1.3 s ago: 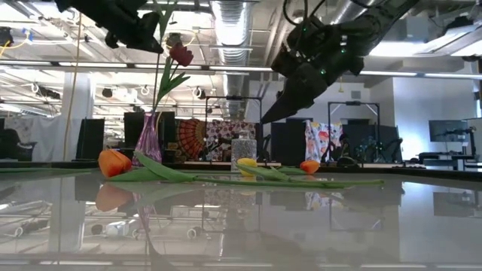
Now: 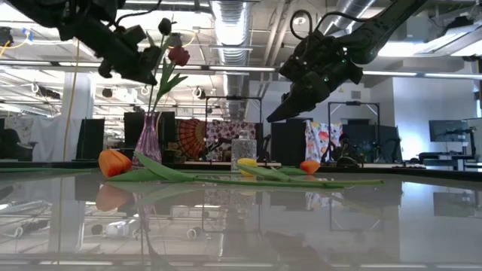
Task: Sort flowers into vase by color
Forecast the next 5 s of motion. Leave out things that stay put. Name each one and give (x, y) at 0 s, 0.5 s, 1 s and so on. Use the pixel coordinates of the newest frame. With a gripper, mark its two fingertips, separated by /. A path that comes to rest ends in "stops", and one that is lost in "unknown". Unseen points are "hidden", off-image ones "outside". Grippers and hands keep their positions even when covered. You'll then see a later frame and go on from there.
dark purple tulip: (157, 75) (156, 82) (155, 90) (154, 98) stops
dark purple tulip: (139, 169) (139, 169) (139, 169) (139, 169) (139, 169) (139, 169) (134, 161) (128, 150) (122, 138) (116, 134) (118, 135)
robot's left gripper: (155, 83)/(155, 83) (152, 92)/(153, 92) (140, 93)/(149, 92) (130, 108)/(140, 102) (150, 132)/(149, 132) (165, 151)/(157, 157) (147, 174)/(135, 177) (140, 174)/(139, 174) (156, 142)/(156, 142) (156, 135)/(156, 135) (163, 136)/(163, 136)
robot's right gripper: (271, 117)/(267, 121) (271, 117)/(267, 120) (276, 122)/(272, 126) (275, 121)/(272, 126) (269, 114)/(263, 118) (269, 114)/(263, 118) (275, 119)/(268, 124) (275, 120)/(268, 125) (280, 122)/(271, 127) (247, 105)/(241, 98) (247, 145)/(245, 133)

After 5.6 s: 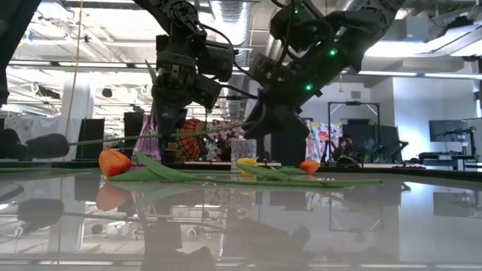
dark purple tulip: (123, 139) (127, 142) (132, 151) hidden hidden (271, 6) (245, 10) (238, 9) (236, 8) (224, 10) (195, 15)
robot's left gripper: (166, 139)/(166, 139) (168, 141)/(168, 141) (159, 129)/(157, 123) (197, 90)/(194, 85) (229, 20)/(227, 17) outside outside outside outside outside outside
robot's right gripper: (245, 137)/(243, 129) (244, 134)/(243, 132) (252, 144)/(252, 144) (289, 96)/(289, 96) (301, 16)/(300, 17) (268, 27)/(268, 27) (251, 42)/(251, 42) (253, 45)/(253, 45) (254, 45)/(253, 46) (256, 42)/(251, 48) (257, 56)/(250, 67)

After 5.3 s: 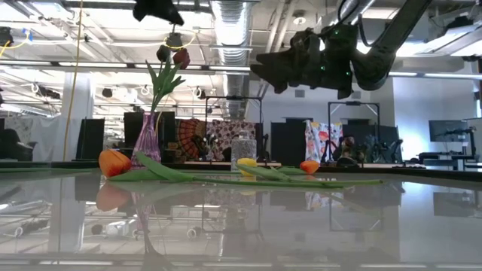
dark purple tulip: (174, 21) (167, 28) (160, 35) (158, 55) (157, 78) (152, 81) (152, 84) stops
robot's left gripper: (183, 24)/(183, 24) (163, 38)/(163, 38) (162, 45)/(162, 45) (163, 65)/(163, 65) (160, 88)/(160, 88) (155, 90)/(156, 90) (148, 87)/(154, 86) (133, 72)/(137, 67) (125, 62)/(127, 52) (124, 73)/(118, 57) (149, 70)/(132, 54)
robot's right gripper: (256, 57)/(250, 67) (256, 60)/(250, 70) (256, 60)/(250, 70) (256, 62)/(250, 73) (256, 66)/(250, 76) (256, 65)/(250, 75) (256, 65)/(250, 75) (257, 64)/(250, 74) (254, 50)/(243, 64) (236, 69)/(231, 89) (248, 120)/(258, 134)

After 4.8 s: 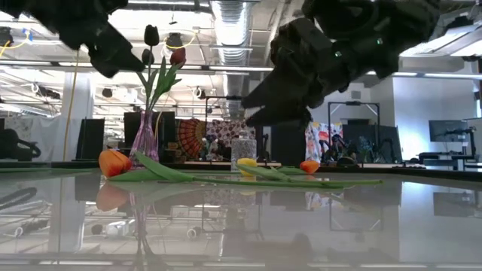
yellow tulip: (294, 176) (294, 176) (294, 176) (291, 178) (266, 112) (246, 60) (249, 66) (249, 69) (247, 84) (236, 87) (227, 107)
robot's left gripper: (144, 68)/(131, 52) (150, 77)/(134, 62) (149, 80)/(133, 67) (149, 81)/(133, 69) (144, 88)/(125, 78) (158, 79)/(144, 74) (161, 89)/(149, 83) stops
robot's right gripper: (242, 105)/(246, 124) (281, 147)/(298, 155) (294, 200)/(311, 201) (294, 189)/(294, 189) (241, 93)/(241, 93) (250, 66)/(250, 66) (247, 74)/(248, 74) (248, 78)/(248, 78) (247, 93)/(247, 93) (241, 92)/(243, 95) (258, 92)/(263, 101)

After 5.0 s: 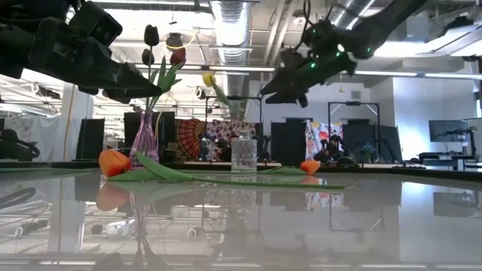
yellow tulip: (23, 172) (23, 172) (23, 172) (23, 172) (23, 172) (23, 172) (23, 173) (36, 167) (76, 132) (105, 87) (114, 58)
robot's left gripper: (160, 91)/(148, 85) (154, 106)/(143, 97) (144, 109)/(140, 98) (37, 123)/(42, 121) (27, 141)/(27, 144) (24, 168)/(23, 174) (23, 175)/(22, 175) (65, 171)/(65, 171) (163, 98)/(163, 98) (183, 73)/(183, 73) (186, 61)/(186, 61)
robot's right gripper: (258, 92)/(263, 101) (255, 77)/(254, 93) (209, 119)/(214, 136) (202, 119)/(201, 134) (210, 121)/(204, 135) (231, 135)/(221, 148) (233, 139)/(223, 151) (245, 148)/(234, 158) (215, 100)/(196, 90) (180, 72)/(168, 48) (181, 70)/(172, 51)

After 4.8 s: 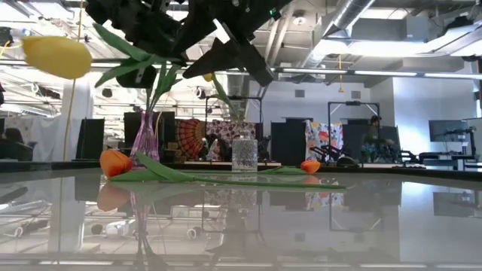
yellow tulip: (114, 62) (113, 52) (127, 42) (189, 61) (233, 32) (247, 50) (249, 58) (249, 61) (247, 64) (243, 68) (236, 72)
robot's left gripper: (187, 62)/(187, 62) (188, 54)/(188, 54) (187, 57)/(188, 54) (154, 56)/(154, 52) (144, 75)/(144, 74) (135, 115)/(134, 114) (136, 108)/(136, 107) stops
robot's right gripper: (185, 76)/(174, 54) (171, 59)/(166, 48) (176, 61)/(175, 60) (241, 75)/(241, 75) (242, 36)/(242, 36) (244, 60)/(244, 60) (247, 68)/(247, 68) (244, 79)/(244, 79) (242, 72)/(243, 72) (240, 82)/(241, 83) (237, 79)/(238, 80)

